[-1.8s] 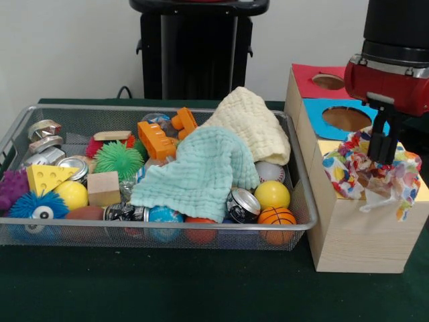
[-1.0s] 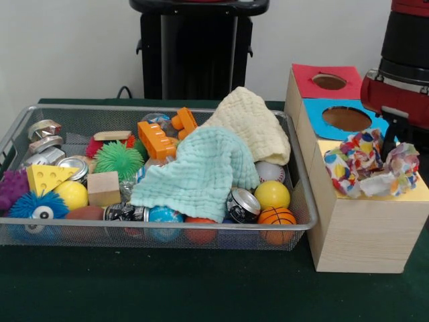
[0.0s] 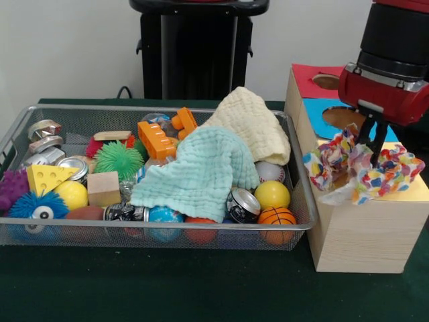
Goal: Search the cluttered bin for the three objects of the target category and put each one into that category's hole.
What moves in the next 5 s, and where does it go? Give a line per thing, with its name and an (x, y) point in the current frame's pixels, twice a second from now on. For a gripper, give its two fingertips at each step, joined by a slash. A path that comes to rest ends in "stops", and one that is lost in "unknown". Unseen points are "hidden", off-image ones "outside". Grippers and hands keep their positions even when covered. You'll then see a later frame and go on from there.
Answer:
crumpled polka-dot paper: (362, 166) (363, 168) (369, 172) (372, 169) (375, 153) (377, 141) (376, 145) (371, 155) (365, 162) (361, 169) (361, 171)
gripper: (356, 161)/(356, 161) (356, 173)/(356, 173) (367, 181)/(367, 181) (373, 181)/(373, 181) (371, 158)/(371, 158) (368, 139)/(368, 139) (372, 156)/(372, 156) (356, 174)/(356, 174) (349, 181)/(349, 181) (349, 200)/(349, 200) (353, 202)/(353, 202)

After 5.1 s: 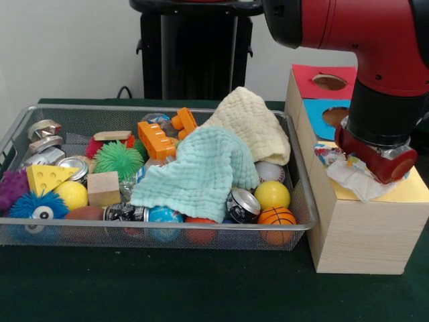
crumpled polka-dot paper: (361, 171) (362, 166) (369, 159) (372, 157) (369, 159) stops
gripper: (354, 201)/(354, 201) (357, 190)/(357, 190) (376, 160)/(376, 160) (383, 156)/(383, 156) (370, 150)/(370, 150) (382, 119)/(382, 119) (390, 94)/(390, 94) (351, 103)/(351, 103) (330, 113)/(330, 113) (329, 124)/(329, 124) (329, 136)/(329, 136)

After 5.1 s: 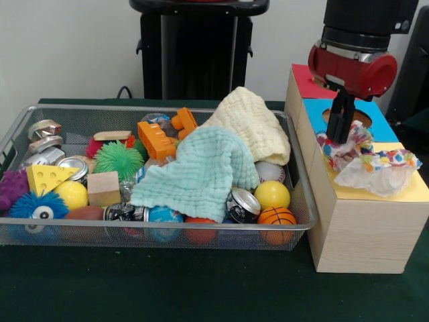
crumpled polka-dot paper: (368, 161) (369, 163) (371, 165) (372, 167) (375, 171) (379, 175) (381, 177) stops
gripper: (329, 138)/(329, 138) (336, 146)/(336, 146) (345, 151)/(345, 151) (350, 157)/(350, 157) (351, 169)/(351, 169) (359, 176)/(359, 176) (363, 180)/(363, 180) stops

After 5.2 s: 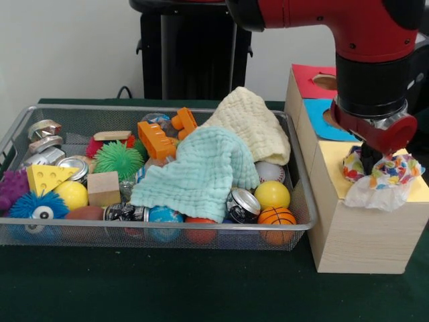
crumpled polka-dot paper: (382, 178) (385, 170) (385, 166) (383, 170) (376, 174) (371, 176) stops
gripper: (363, 178)/(363, 178) (370, 168)/(370, 168) (375, 170)/(375, 170) (371, 184)/(371, 184) (358, 197)/(358, 197) (347, 204)/(347, 204) (348, 203)/(348, 203) (348, 179)/(348, 179) (355, 155)/(355, 155) (365, 157)/(365, 157) (358, 151)/(358, 151)

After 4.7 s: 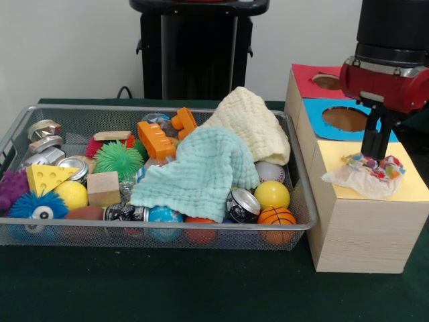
gripper: (365, 156)/(365, 156) (348, 151)/(348, 151) (333, 167)/(333, 167) (321, 183)/(321, 183) (319, 187)/(319, 187) (321, 188)/(321, 188) (328, 185)/(328, 185) (332, 182)/(332, 182) (337, 189)/(337, 189) (347, 193)/(347, 193) (358, 203)/(358, 203)

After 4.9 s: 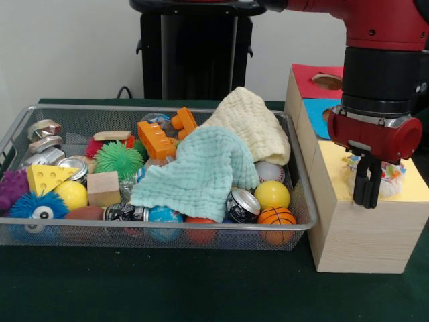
crumpled polka-dot paper: (375, 174) (375, 172) (375, 167) (376, 164) (376, 166) (376, 166) (374, 167) (373, 169) (374, 172) (375, 175) (377, 173)
gripper: (358, 203)/(358, 203) (363, 201)/(363, 201) (364, 185)/(364, 185) (369, 182)/(369, 182) (371, 183)/(371, 183) (371, 181)/(371, 181) (365, 173)/(365, 173) (359, 177)/(359, 177) (348, 192)/(348, 192) (346, 202)/(346, 202) (346, 195)/(346, 195)

